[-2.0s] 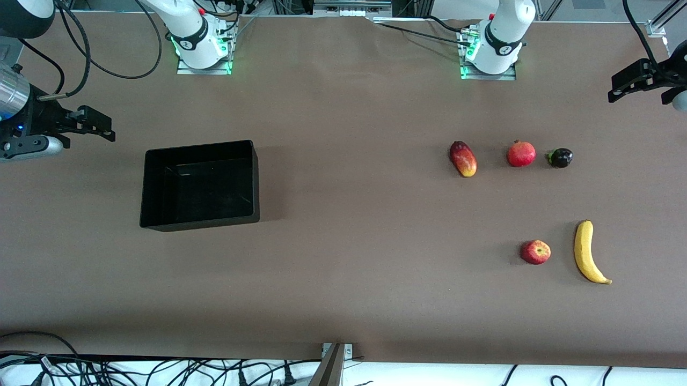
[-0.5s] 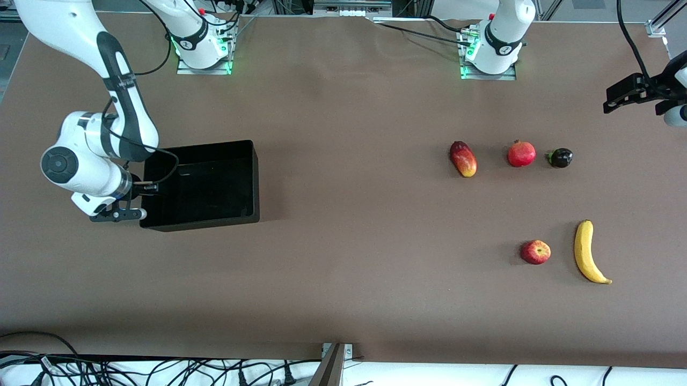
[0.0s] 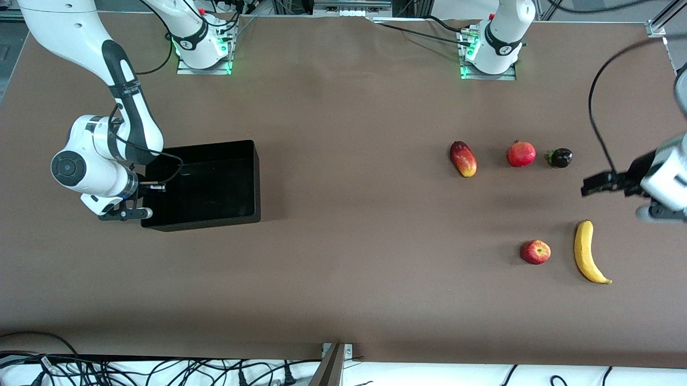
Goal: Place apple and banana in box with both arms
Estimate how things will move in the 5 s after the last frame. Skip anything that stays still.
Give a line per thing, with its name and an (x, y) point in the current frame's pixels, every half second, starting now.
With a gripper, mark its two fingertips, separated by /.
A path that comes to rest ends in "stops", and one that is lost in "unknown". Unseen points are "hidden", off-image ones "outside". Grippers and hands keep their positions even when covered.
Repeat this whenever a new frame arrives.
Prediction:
black box: (201, 186) (237, 186) (283, 186) (338, 185) (393, 185) (400, 184) stops
red apple: (536, 252) (536, 252) (533, 247) (527, 237) (521, 227) (463, 198) (413, 176) (387, 170) hidden hidden (384, 167)
robot's left gripper: (584, 191)/(624, 191) (552, 246)/(585, 245) (532, 260)/(561, 256) (522, 260)/(545, 255) (513, 240)/(535, 234) (446, 200)/(467, 189) (394, 193)/(414, 182) (381, 180)/(399, 169) (377, 179)/(394, 168) (377, 183)/(399, 169) (414, 197)/(440, 178)
robot's right gripper: (151, 193)/(162, 193) (171, 192)/(172, 192) (253, 192)/(254, 192) (326, 184)/(328, 184) (343, 183)/(345, 183) (332, 191)/(348, 192) (241, 201)/(274, 203) (133, 155)/(170, 156) (86, 113)/(125, 114) (76, 117)/(116, 117) (73, 124)/(115, 124)

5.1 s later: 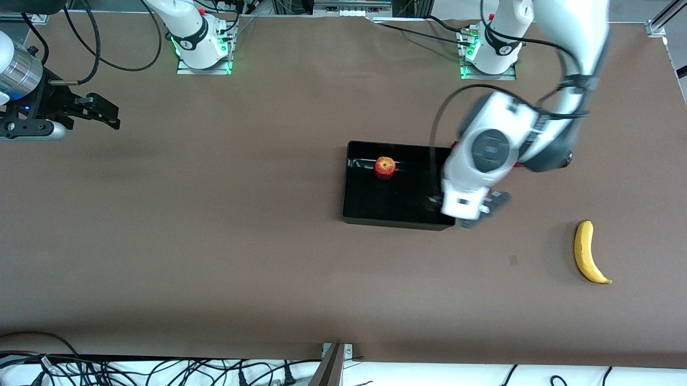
yellow banana: (587, 254) (587, 254) (587, 254) (587, 254) (586, 239) (584, 220) (516, 192) (479, 186) (448, 186) (422, 187) (420, 192)
robot's left gripper: (433, 203)/(460, 185) (544, 224)/(578, 220) (581, 238)/(614, 244) (568, 247)/(598, 254) (580, 244)/(591, 246) (570, 214)/(582, 215) (508, 187)/(520, 186) (430, 187)/(441, 185) (416, 185)/(426, 184) (411, 185)/(420, 184) (408, 192)/(417, 192)

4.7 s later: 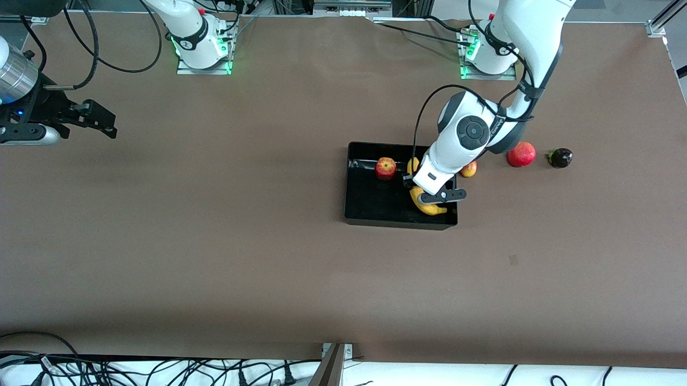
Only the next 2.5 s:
robot's left gripper: (409, 189)/(419, 188) (407, 193)/(416, 193) (403, 193)/(422, 191) (442, 169)/(475, 163) (559, 139)/(601, 140) (629, 131)/(676, 139)

